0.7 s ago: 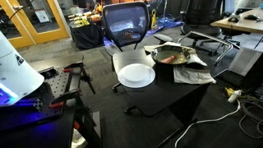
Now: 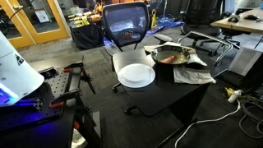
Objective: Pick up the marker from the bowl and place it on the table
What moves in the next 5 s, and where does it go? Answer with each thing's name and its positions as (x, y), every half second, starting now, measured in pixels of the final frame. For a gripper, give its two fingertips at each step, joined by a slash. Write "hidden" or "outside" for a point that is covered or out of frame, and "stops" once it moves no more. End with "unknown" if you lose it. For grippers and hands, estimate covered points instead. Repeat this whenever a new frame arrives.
gripper: (84, 8)/(78, 5) outside (149, 1)/(136, 1) (165, 23)/(152, 20) (168, 27)/(155, 24) (171, 34)/(159, 30) (175, 47)/(163, 41) (174, 55)/(163, 48) (175, 58)/(164, 52) (177, 61)/(166, 55) (174, 63)/(169, 60)

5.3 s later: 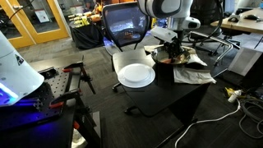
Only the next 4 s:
orange-red marker: (170, 60) (174, 52) (180, 40) (181, 44) (178, 60) (179, 71) (178, 76) (175, 80) (173, 84)
gripper: (173, 62)/(171, 61) (177, 54)/(175, 52) (184, 39)/(181, 38) (186, 45)/(184, 44) (182, 62)/(180, 60) (184, 73)/(182, 72) (179, 83)/(176, 81) (176, 86)/(173, 84) (182, 81)/(172, 74)

